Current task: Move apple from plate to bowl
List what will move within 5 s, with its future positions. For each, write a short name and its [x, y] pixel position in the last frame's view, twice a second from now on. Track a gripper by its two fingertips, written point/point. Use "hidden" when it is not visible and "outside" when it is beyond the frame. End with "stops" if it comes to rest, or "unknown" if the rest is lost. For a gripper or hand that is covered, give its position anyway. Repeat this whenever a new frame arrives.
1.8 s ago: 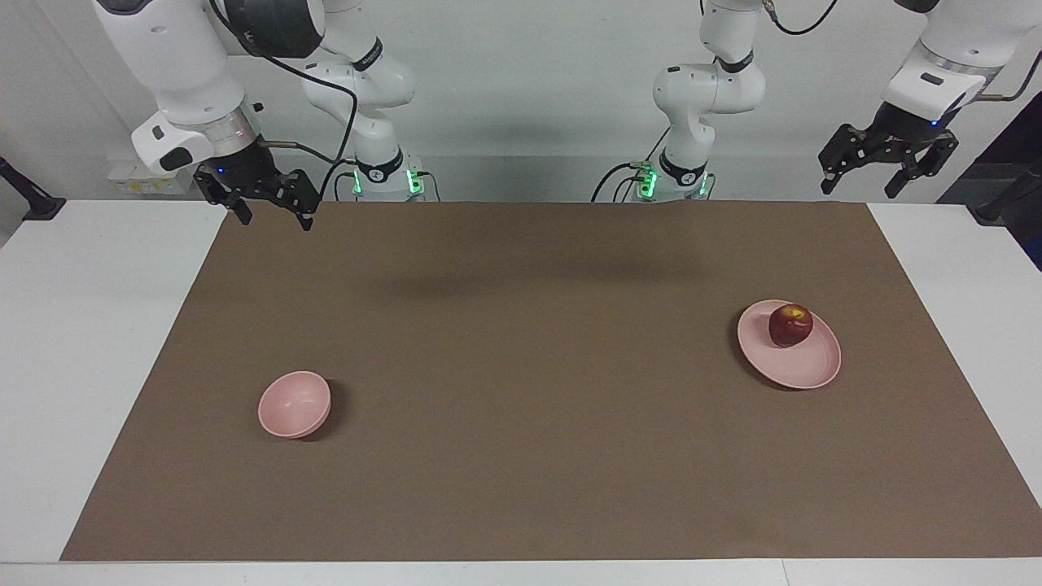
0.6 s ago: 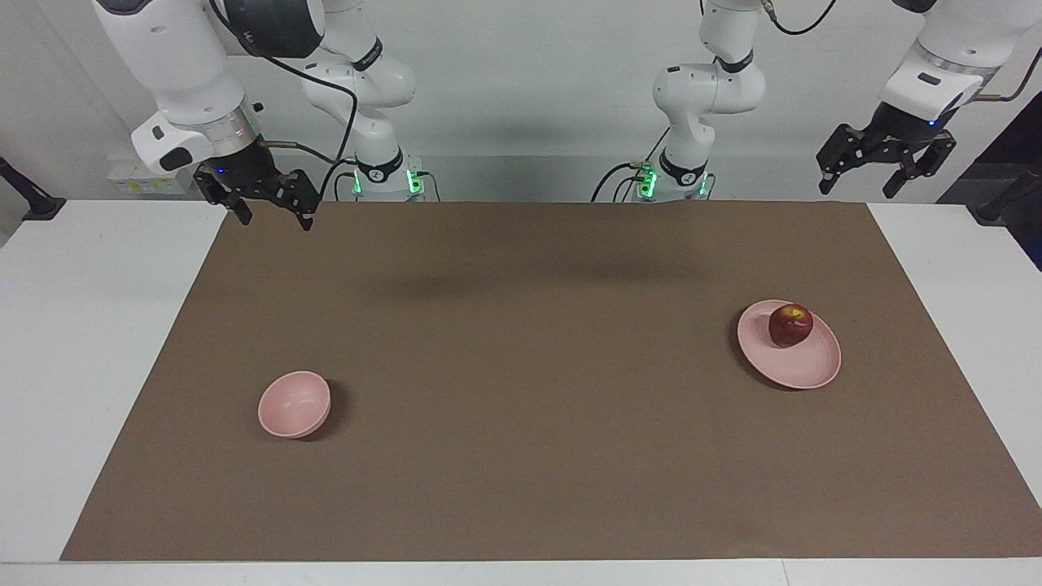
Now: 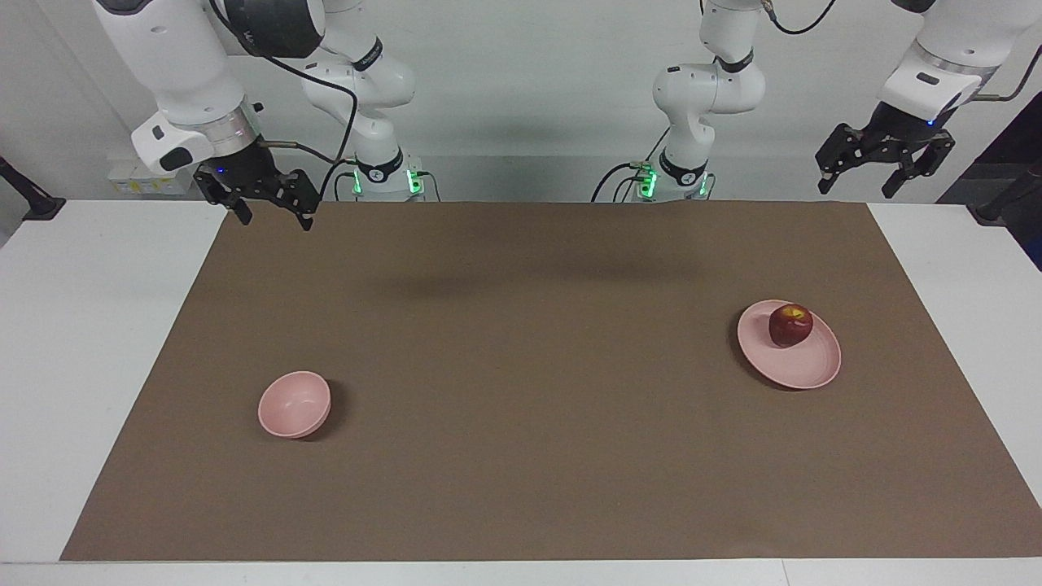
red apple: [790, 326] [790, 326] [790, 326] [790, 326] [790, 326] [792, 326] [793, 324] [786, 311] [743, 302] [678, 294] [624, 275]
robot's left gripper: [826, 189]/[886, 193] [821, 215]/[880, 218] [798, 263]/[850, 266] [783, 290]/[831, 292] [779, 320]/[824, 321] [776, 328]/[820, 328] [778, 328]/[814, 328] [778, 310]/[813, 312] [730, 300]/[760, 306] [674, 289]/[694, 301] [633, 270]/[645, 285]
robot's right gripper: [251, 221]/[307, 226] [251, 221]/[307, 226] [251, 221]/[307, 226] [251, 221]/[307, 226] [251, 221]/[307, 226] [251, 221]/[307, 226] [253, 220]/[308, 225] [301, 234]/[344, 245] [368, 232]/[396, 252] [427, 225]/[447, 251] [481, 229]/[497, 261]

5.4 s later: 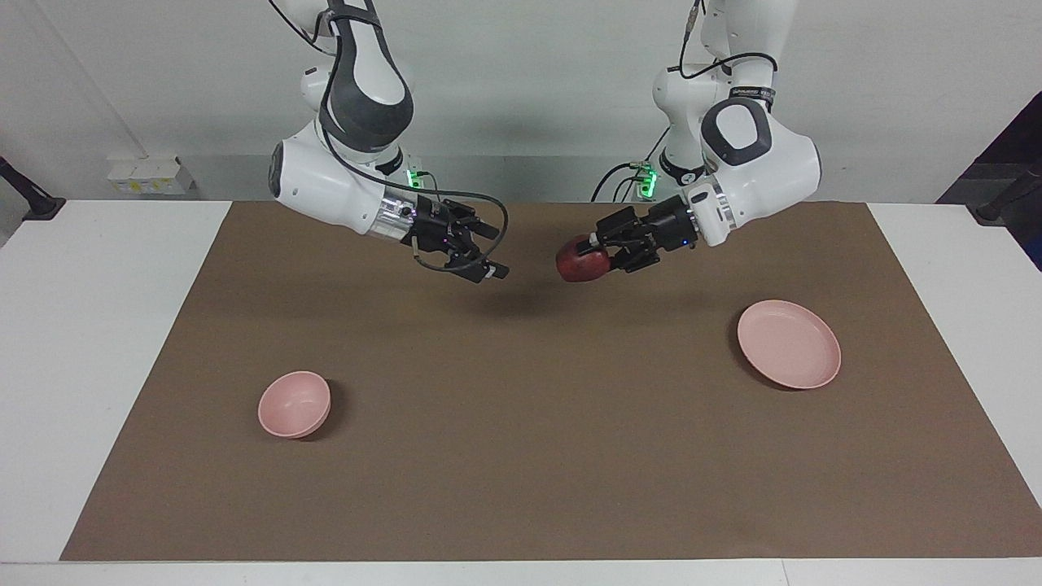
red apple: [581, 260] [550, 257] [539, 248] [536, 244] [534, 245] [531, 247] [476, 271] [387, 301] [319, 332] [288, 366] [289, 394]
robot's left gripper: [580, 253]/[595, 271] [546, 247]/[564, 265] [523, 239]/[543, 256] [523, 240]/[543, 257] [523, 239]/[544, 257] [534, 238]/[560, 259] [578, 255]/[610, 273] [668, 273]/[712, 283] [749, 275]/[804, 280] [799, 199]/[861, 204] [805, 196]/[867, 201]
robot's right gripper: [496, 236]/[505, 271] [515, 238]/[526, 271] [530, 239]/[541, 271] [533, 242]/[542, 268] [533, 242]/[542, 268] [531, 245]/[540, 270] [474, 274]/[483, 295] [385, 307]/[404, 320] [311, 341]/[339, 351] [277, 376]/[312, 385] [277, 404]/[311, 413]

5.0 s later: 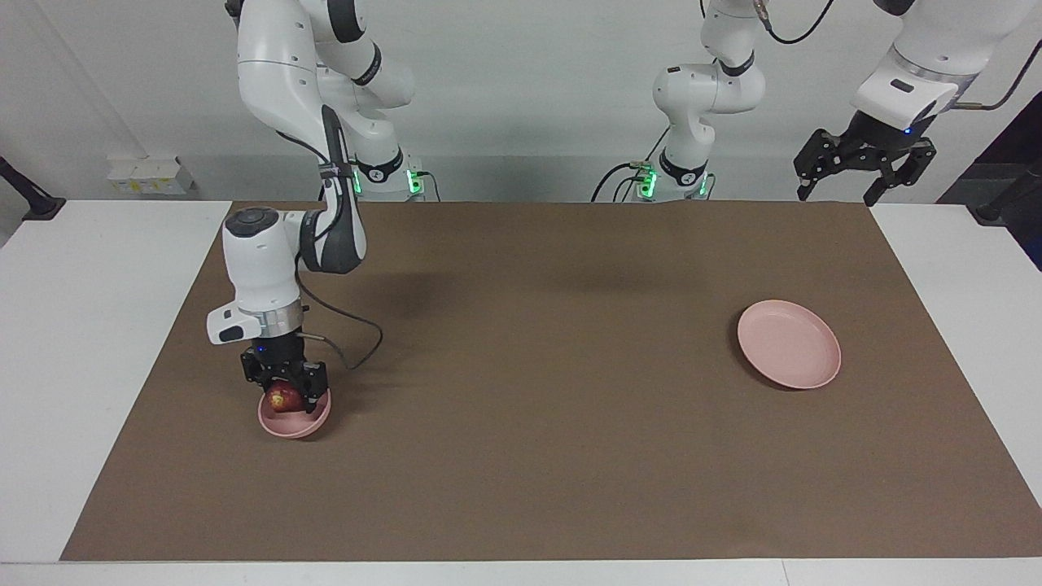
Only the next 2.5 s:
robot's right gripper: [276, 403]/[311, 412] [266, 404]/[309, 415] [251, 376]/[300, 386] [234, 308]/[288, 315] [237, 223]/[291, 229] [236, 212]/[291, 218]

